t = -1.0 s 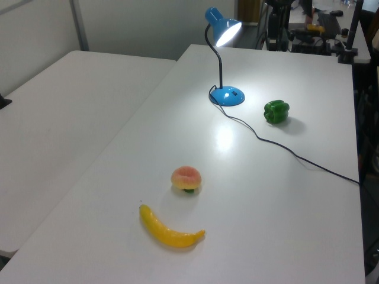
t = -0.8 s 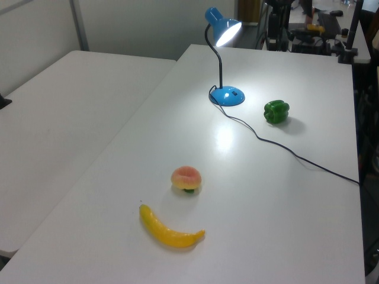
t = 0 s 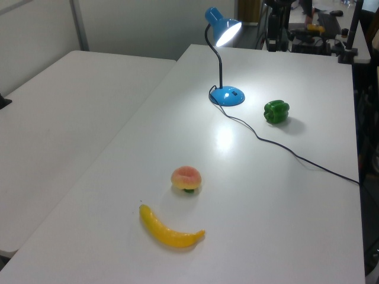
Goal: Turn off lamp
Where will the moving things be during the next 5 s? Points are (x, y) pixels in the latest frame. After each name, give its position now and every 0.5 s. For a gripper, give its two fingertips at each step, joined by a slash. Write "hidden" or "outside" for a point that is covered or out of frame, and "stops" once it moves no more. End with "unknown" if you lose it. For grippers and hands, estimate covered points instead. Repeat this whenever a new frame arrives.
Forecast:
gripper: (277, 39)/(272, 51) (277, 39)/(272, 51) (276, 44)/(273, 52) (274, 50)/(274, 50) (280, 57)/(280, 57) (276, 74)/(276, 74) (265, 86)/(265, 86) (254, 89)/(253, 89) (245, 90)/(245, 90) (240, 90)/(240, 90) (237, 91)/(237, 91)

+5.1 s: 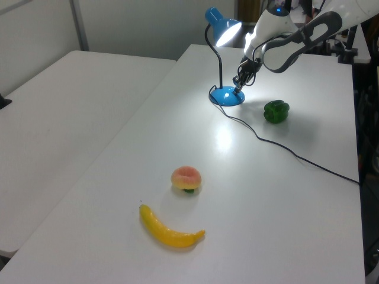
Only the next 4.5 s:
gripper: (237, 92)/(237, 92) (237, 93)/(237, 93) (236, 92)/(236, 92) (236, 93)/(236, 93) (244, 100)/(244, 100) (253, 97)/(253, 98) (255, 85)/(255, 85) (263, 70)/(263, 70) (275, 57)/(275, 58) (279, 45)/(275, 56)

